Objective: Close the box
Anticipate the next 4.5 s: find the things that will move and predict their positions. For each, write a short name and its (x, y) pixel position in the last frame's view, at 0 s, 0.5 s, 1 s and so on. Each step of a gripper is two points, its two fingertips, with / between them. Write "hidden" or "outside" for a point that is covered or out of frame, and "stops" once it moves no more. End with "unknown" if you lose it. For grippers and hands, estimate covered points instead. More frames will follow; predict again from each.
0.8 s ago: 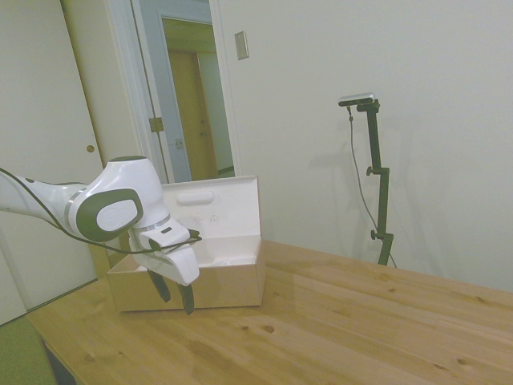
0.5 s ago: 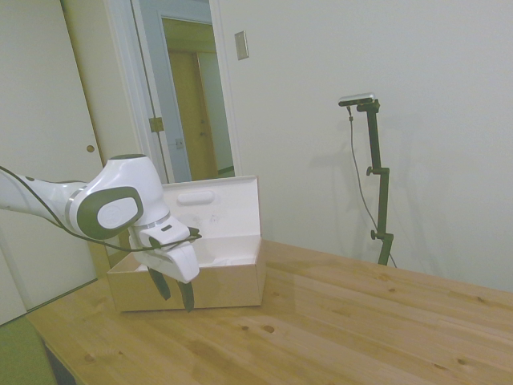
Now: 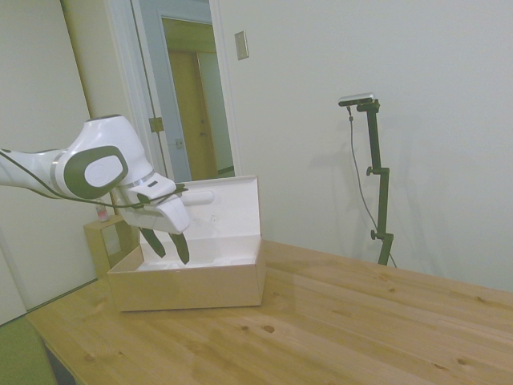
gripper: (185, 262)/(164, 257) (178, 220)/(156, 222) (182, 186)/(161, 193) (189, 168)/(168, 176) (194, 167)/(174, 176) (204, 167)/(184, 176) (208, 173)/(189, 182) (204, 171)/(184, 179) (208, 176)/(189, 184) (201, 182)/(182, 189)

